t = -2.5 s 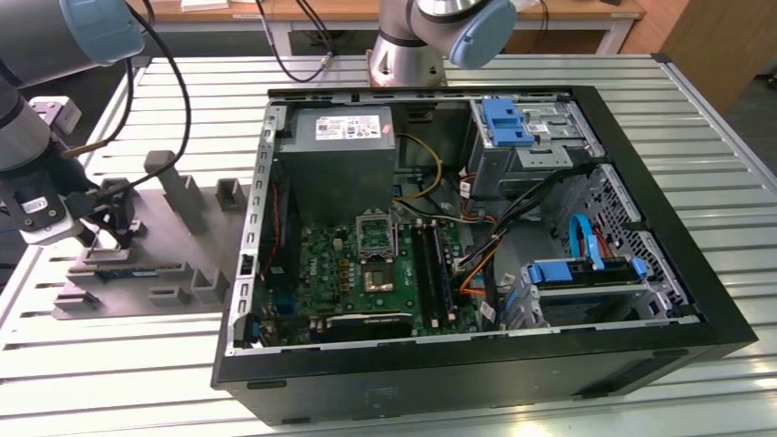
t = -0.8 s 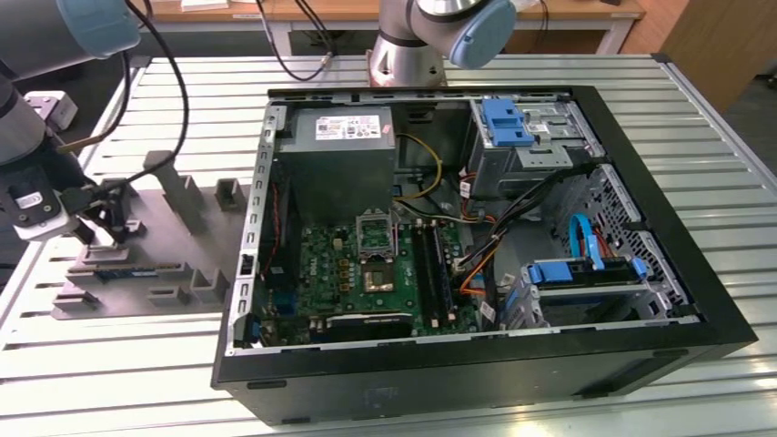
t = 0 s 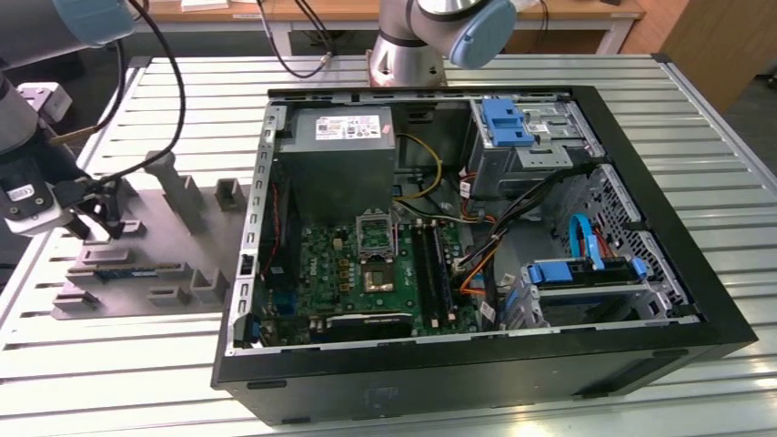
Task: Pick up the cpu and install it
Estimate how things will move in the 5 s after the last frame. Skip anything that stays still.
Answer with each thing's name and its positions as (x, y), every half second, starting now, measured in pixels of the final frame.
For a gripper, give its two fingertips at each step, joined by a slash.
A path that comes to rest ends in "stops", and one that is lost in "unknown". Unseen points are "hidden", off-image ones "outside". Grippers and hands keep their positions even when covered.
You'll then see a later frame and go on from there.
silver square CPU: (100, 234) (98, 233) (96, 231) (94, 229) (93, 228) (93, 227) stops

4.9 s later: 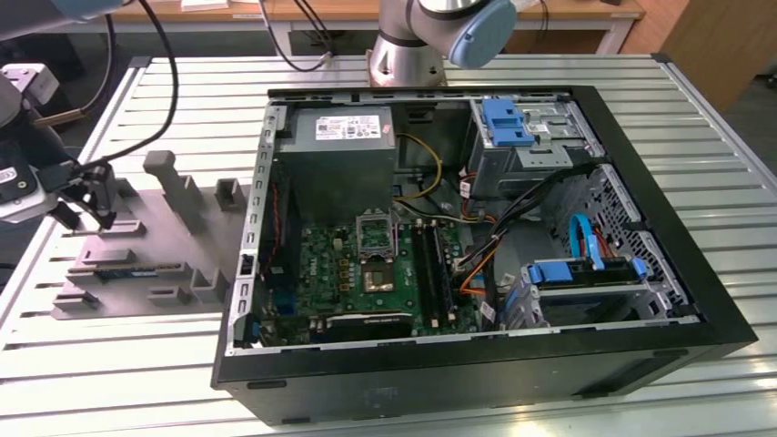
silver square CPU: (90, 222) (88, 221) (87, 219) (86, 219) (86, 218) (85, 217) (83, 215) (81, 213) (79, 212) stops
gripper: (112, 227)/(82, 228) (111, 226)/(81, 227) (110, 225)/(80, 227) (109, 224)/(79, 225) (108, 223)/(77, 224) (107, 221)/(76, 222) (105, 219)/(74, 221) (103, 218)/(72, 219) (102, 216)/(70, 217) stops

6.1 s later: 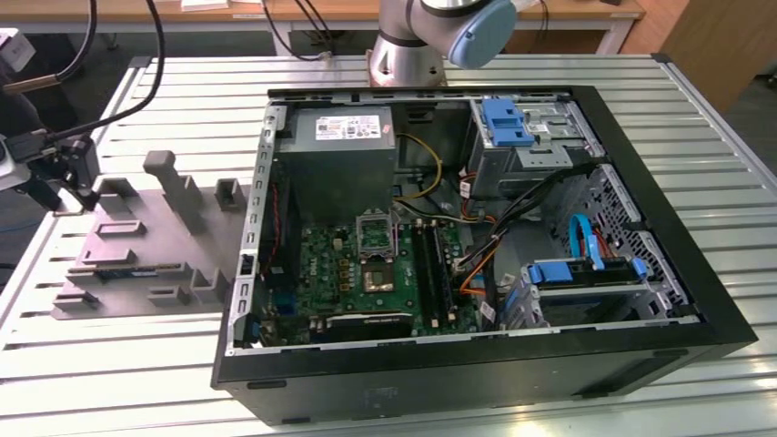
silver square CPU: (72, 205) (70, 203) (68, 202) (66, 200) (65, 198) (63, 197) stops
gripper: (95, 209)/(63, 210) (94, 207)/(61, 208) (92, 205)/(60, 207) (91, 204)/(58, 205) (90, 202)/(56, 203) stops

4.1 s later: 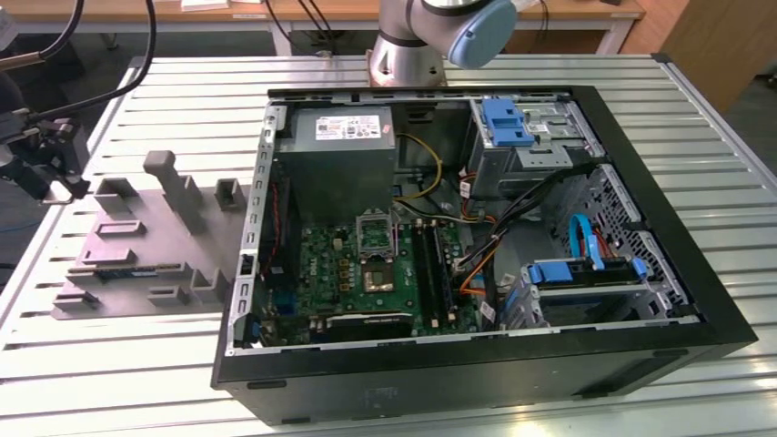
silver square CPU: (61, 193) (62, 193) (61, 192) (59, 189) (53, 183) (46, 177) (40, 170) (37, 166) stops
gripper: (85, 197)/(52, 199) (87, 197)/(53, 198) (87, 197)/(54, 198) (85, 195)/(51, 196) (79, 188)/(45, 189) (73, 181)/(38, 182) (67, 175)/(32, 176) (63, 170)/(27, 171) stops

